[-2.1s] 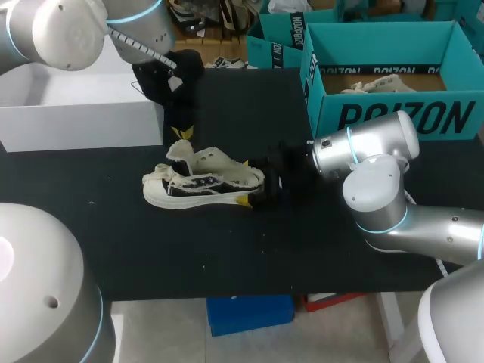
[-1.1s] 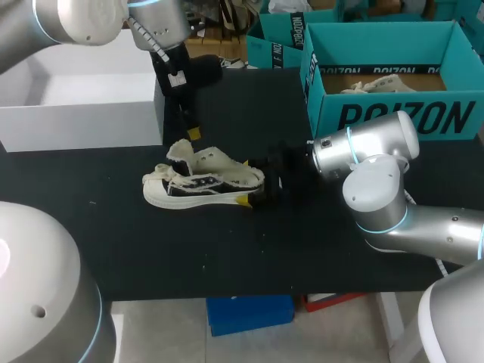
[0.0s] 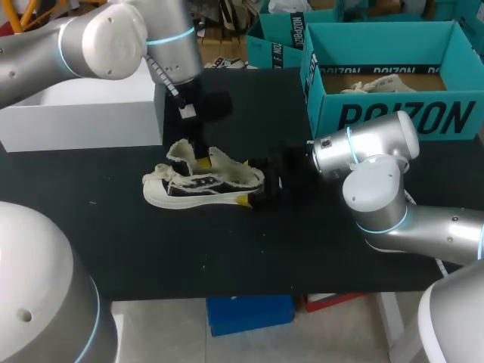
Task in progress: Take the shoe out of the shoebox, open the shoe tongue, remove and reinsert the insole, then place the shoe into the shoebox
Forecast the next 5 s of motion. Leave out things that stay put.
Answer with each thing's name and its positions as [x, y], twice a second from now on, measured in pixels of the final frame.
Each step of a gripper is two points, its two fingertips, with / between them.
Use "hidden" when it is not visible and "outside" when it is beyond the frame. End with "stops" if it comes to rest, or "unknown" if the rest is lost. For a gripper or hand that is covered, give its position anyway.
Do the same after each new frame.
robot's left gripper: [208, 168]/[208, 168] [211, 170]/[211, 170] [212, 173]/[212, 173] [212, 184]/[212, 184] [214, 194]/[214, 194] [214, 199]/[214, 199] [214, 195]/[214, 201] [210, 193]/[210, 203] [200, 193]/[201, 205] [199, 192]/[200, 203] [197, 187]/[200, 197]

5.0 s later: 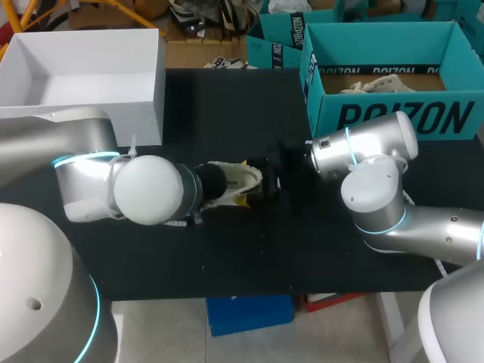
black and white canvas sneaker: [200, 185] [200, 183] [199, 181] [197, 178] [196, 176] [195, 174] [195, 173] [195, 172] [194, 172] [195, 175] [198, 180]
robot's left gripper: [197, 187]/[200, 197] [198, 189]/[199, 189] [198, 186]/[198, 187] [197, 185]/[197, 185] [198, 184]/[198, 185] [199, 181]/[199, 182] [199, 180]/[199, 180] [198, 178]/[198, 179] [197, 178]/[197, 179] [198, 183]/[197, 186] [205, 187]/[202, 198]

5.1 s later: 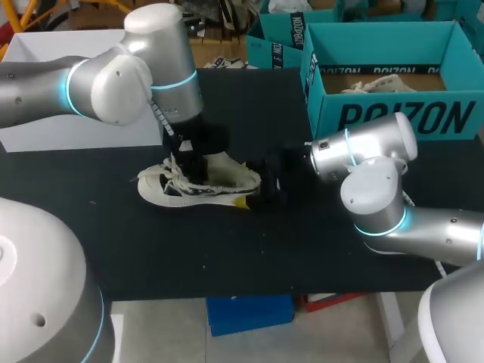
robot's left gripper: [205, 184]/[202, 198] [211, 174]/[210, 194] [209, 181]/[208, 183] [210, 180]/[209, 186] [209, 183]/[209, 183] [209, 189]/[209, 189] [209, 197]/[209, 197] [212, 192]/[210, 203] [209, 194]/[208, 206] [207, 192]/[208, 204] [205, 188]/[207, 200]

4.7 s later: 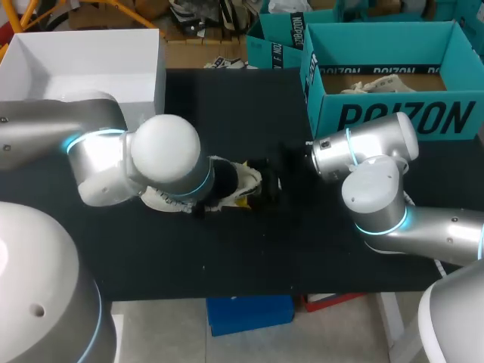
blue insole: [204, 186] [204, 186] [204, 185] [205, 183] [206, 181] [209, 183] stops
robot's left gripper: [207, 191]/[208, 203] [205, 191]/[206, 198] [207, 192]/[207, 192] [205, 186]/[205, 186] [202, 181]/[202, 181] [216, 176]/[215, 188] [222, 179]/[222, 193] [234, 182]/[233, 196] [240, 180]/[239, 193] [241, 183]/[240, 190] [239, 183]/[239, 184]

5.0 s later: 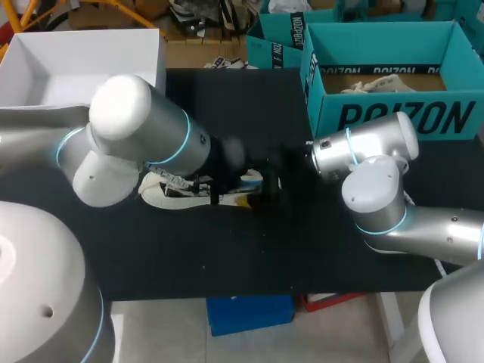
blue insole: [213, 182] [224, 176] [221, 160] [219, 149] [222, 136] [229, 120] stops
robot's left gripper: [239, 183]/[239, 184] [243, 174]/[243, 175] [239, 142]/[239, 143] [221, 120]/[221, 120] [222, 108]/[221, 109] [215, 75]/[214, 76] [208, 75]/[207, 75] stops
robot's right gripper: [234, 201]/[235, 176] [234, 201]/[235, 176] [234, 201]/[235, 176] [234, 201]/[235, 176] [234, 201]/[235, 176] [234, 201]/[235, 176] [234, 201]/[235, 176] [234, 201]/[235, 176] [252, 197]/[251, 170] [261, 183]/[259, 157] [255, 179]/[256, 150]

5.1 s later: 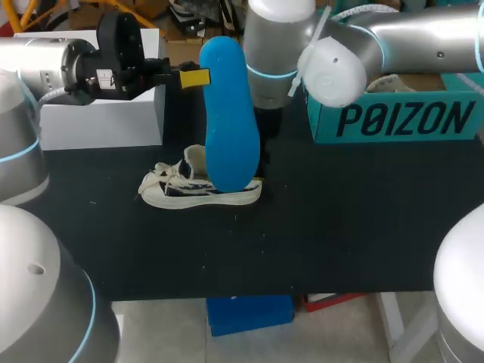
robot's right gripper: [254, 179]/[254, 150] [249, 178]/[249, 149] [247, 179]/[247, 151] [247, 175]/[248, 145] [256, 180]/[258, 149] [260, 184]/[263, 154] [259, 187]/[261, 157] [258, 189]/[260, 160] [258, 190]/[260, 161] [257, 177]/[257, 149] [242, 168]/[240, 141]

